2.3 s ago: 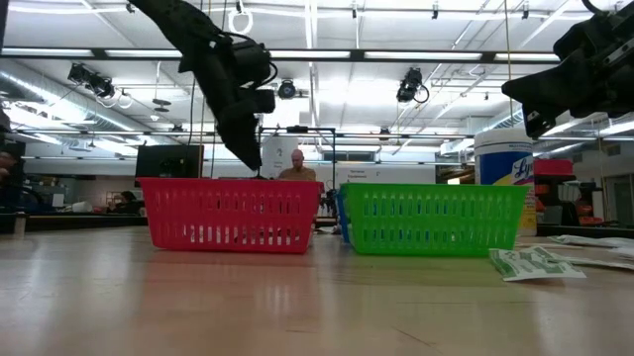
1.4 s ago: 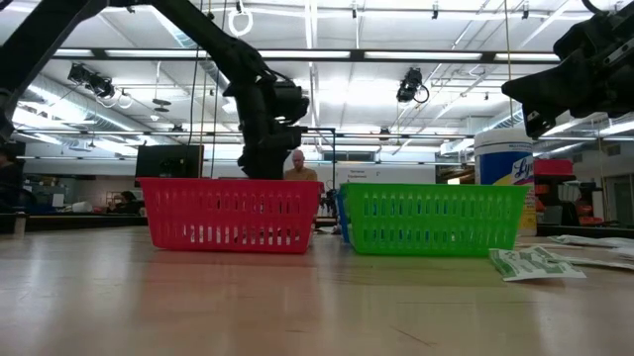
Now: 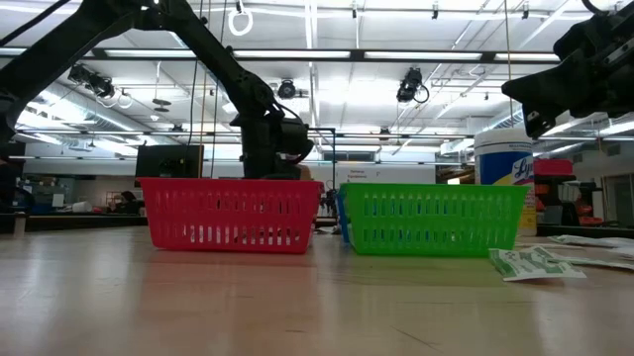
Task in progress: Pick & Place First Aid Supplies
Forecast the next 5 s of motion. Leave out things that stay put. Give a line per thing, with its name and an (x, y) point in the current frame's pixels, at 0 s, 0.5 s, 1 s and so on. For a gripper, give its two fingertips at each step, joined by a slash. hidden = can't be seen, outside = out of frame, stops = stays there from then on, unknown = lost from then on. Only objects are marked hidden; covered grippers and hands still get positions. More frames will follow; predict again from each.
robot's left gripper: (258, 231)/(270, 232) (260, 231)/(267, 232) (263, 222)/(269, 221) (295, 186)/(300, 184) (336, 161)/(341, 158) (367, 147)/(370, 142) (375, 142)/(379, 137) (373, 145)/(379, 136) (336, 161)/(344, 156) (292, 171)/(311, 168) (276, 184)/(299, 181)

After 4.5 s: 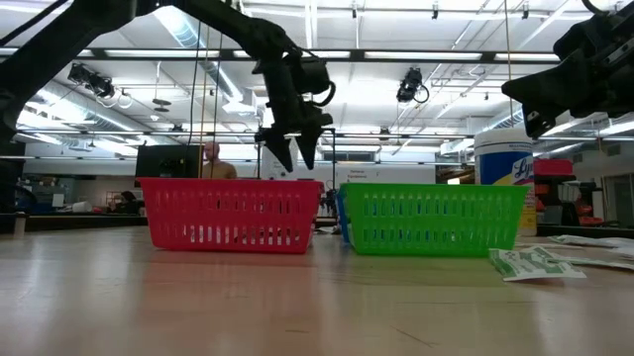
robot's left gripper: (292, 171)/(311, 168) (276, 184)/(299, 181) (272, 203)/(297, 199) (270, 207)/(295, 205) (271, 217)/(297, 216) (271, 221)/(297, 219) (269, 219)/(294, 216) (267, 222)/(293, 218) (268, 228)/(290, 225) (272, 228)/(283, 226) (273, 229)/(280, 228)

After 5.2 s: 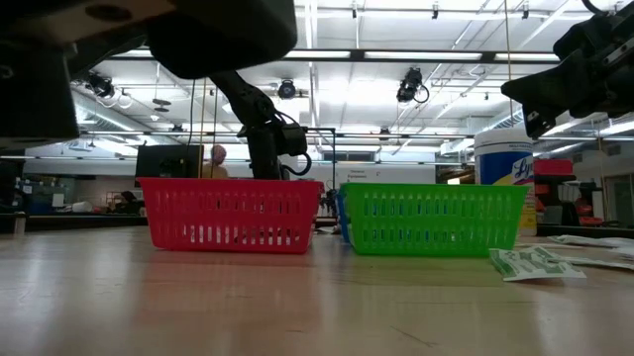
thin wrapped bandage: hidden hidden (283, 180) (311, 167) (339, 155) (368, 142) hidden hidden hidden hidden hidden
robot's left gripper: (275, 229)/(278, 229) (275, 226)/(275, 226) (295, 182)/(295, 182) (334, 157)/(334, 157) (356, 147)/(356, 147) (362, 143)/(363, 142) (360, 149)/(363, 144) (358, 142)/(361, 137) (364, 93)/(366, 90) (367, 73)/(367, 73) (336, 105)/(336, 105)

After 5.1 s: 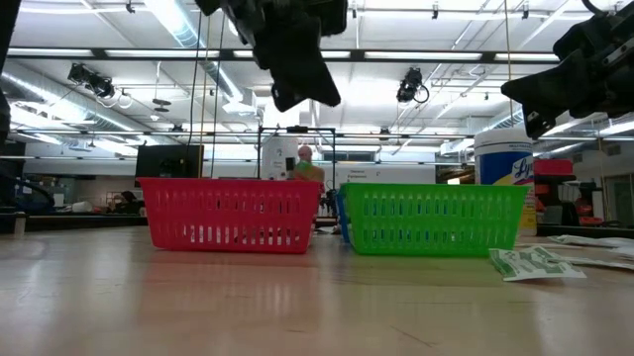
robot's left gripper: (333, 99)/(333, 98) (259, 95)/(259, 95) (189, 99)/(189, 99) (166, 115)/(165, 115) (167, 119)/(167, 119) (172, 103)/(172, 103) (173, 95)/(172, 94) (196, 90)/(193, 86) (230, 116)/(228, 107) (270, 133)/(273, 125) (283, 147)/(288, 142)

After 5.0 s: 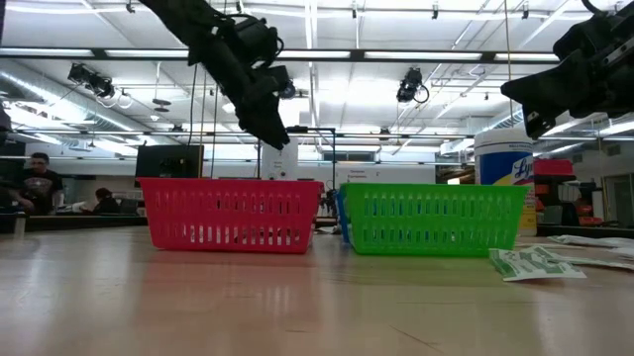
robot's left gripper: (283, 147)/(288, 142) (275, 165)/(273, 157) (274, 168)/(265, 171) (261, 161)/(280, 153) (283, 155)/(308, 140) (290, 179)/(318, 169) (284, 205)/(314, 201) (286, 205)/(314, 203) (283, 206)/(320, 204) (280, 226)/(320, 224) (282, 232)/(322, 231)

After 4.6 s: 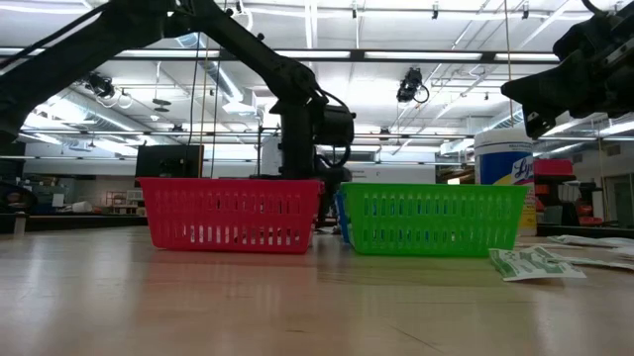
small white packet: hidden hidden hidden hidden hidden hidden hidden hidden (343, 169) (369, 160) (379, 156)
robot's left gripper: (280, 228)/(320, 227) (282, 232)/(321, 231) (280, 232)/(319, 233) (278, 236)/(316, 237) (284, 237)/(310, 238) (288, 237)/(306, 238) (287, 224)/(305, 225) (299, 201)/(317, 200) (334, 174)/(351, 170) (359, 166)/(377, 160) (373, 163)/(390, 155)

